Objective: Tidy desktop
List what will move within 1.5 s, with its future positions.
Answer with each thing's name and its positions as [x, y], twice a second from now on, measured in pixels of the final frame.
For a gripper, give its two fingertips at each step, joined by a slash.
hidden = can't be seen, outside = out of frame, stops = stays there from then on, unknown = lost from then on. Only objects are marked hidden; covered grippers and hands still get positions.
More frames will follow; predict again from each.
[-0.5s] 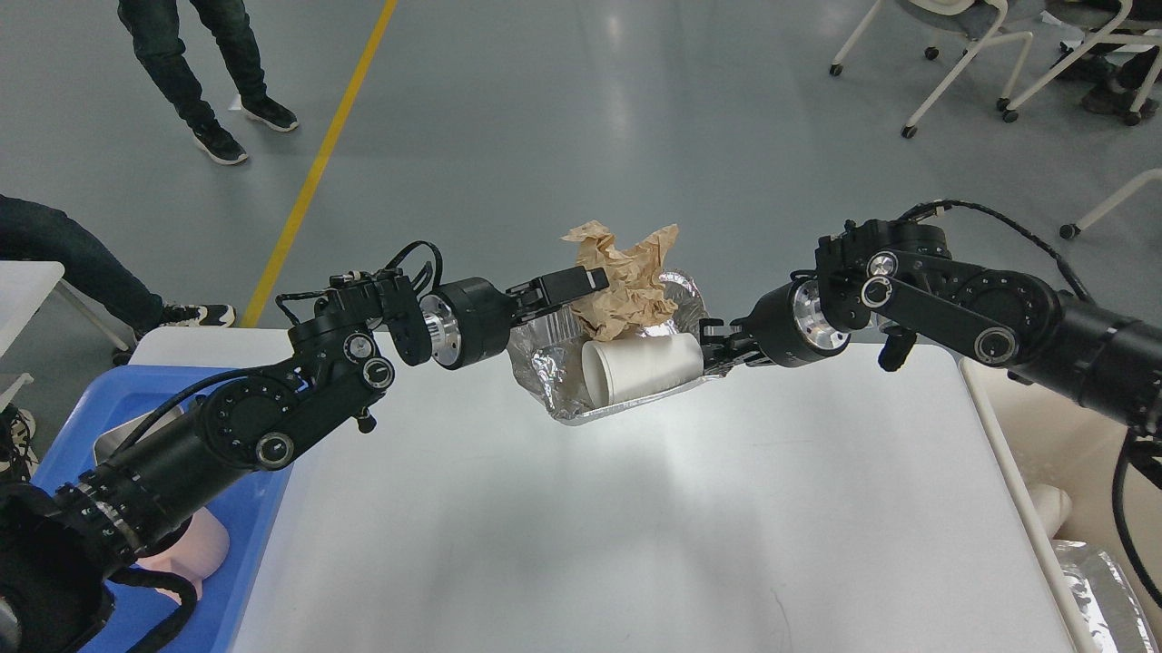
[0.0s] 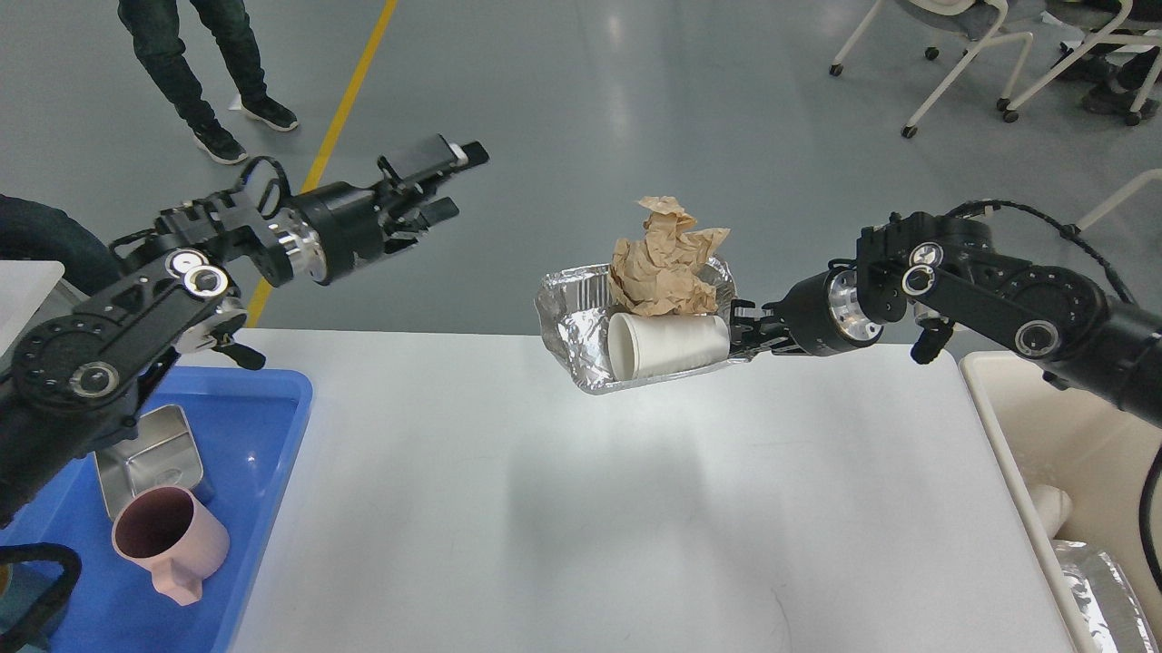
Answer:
foil tray: [637, 326] [832, 352] [1027, 378] [1082, 439]
white paper cup: [668, 345] [856, 371] [1044, 398] [1078, 452]
crumpled brown paper: [666, 263] [871, 312] [1075, 360] [1133, 444]
robot's left gripper: [477, 144]/[451, 197] [242, 133]/[304, 202] [256, 262]/[328, 300] [252, 274]/[323, 312]
robot's right gripper: [722, 342]/[722, 342] [884, 305]/[884, 305] [1092, 392]/[1127, 461] outside

